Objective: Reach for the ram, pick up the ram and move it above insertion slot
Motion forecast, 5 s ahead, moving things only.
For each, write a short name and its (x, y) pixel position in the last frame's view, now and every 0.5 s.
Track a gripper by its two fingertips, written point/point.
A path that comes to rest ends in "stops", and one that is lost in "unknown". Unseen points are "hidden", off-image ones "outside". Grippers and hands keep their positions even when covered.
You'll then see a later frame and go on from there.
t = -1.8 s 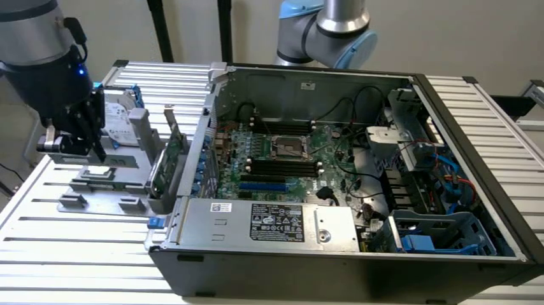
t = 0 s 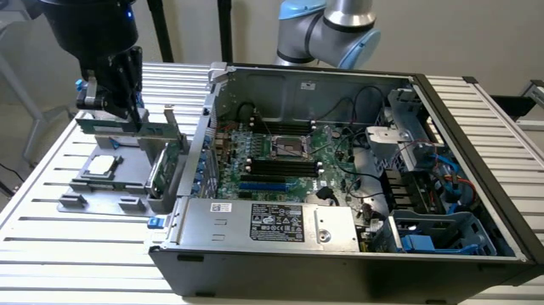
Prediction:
green RAM stick: (128, 129) (144, 127) (160, 125) (176, 124) (193, 123) (209, 123) (226, 123) (241, 123) (255, 123) (266, 122) (276, 118)
gripper: (136, 129)/(135, 131) (153, 126)/(152, 128) (170, 125)/(169, 127) (186, 124)/(186, 126) (202, 124)/(202, 126) (219, 124)/(219, 126) (235, 125)/(235, 126) (250, 125)/(250, 127) (264, 125)/(264, 126) (275, 123)/(276, 125) (285, 120)/(285, 121)

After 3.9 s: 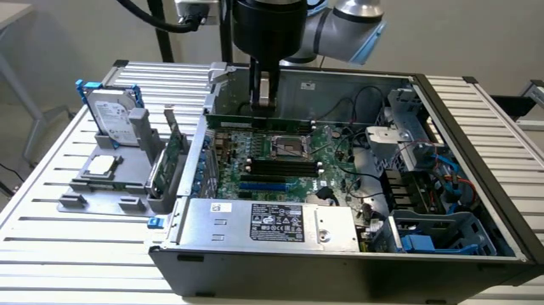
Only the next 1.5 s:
green RAM stick: (253, 124) (264, 122) (274, 119) (283, 115)
gripper: (262, 125)/(262, 127) (274, 124)/(274, 125) (283, 121)/(283, 122) (290, 116)/(290, 118)

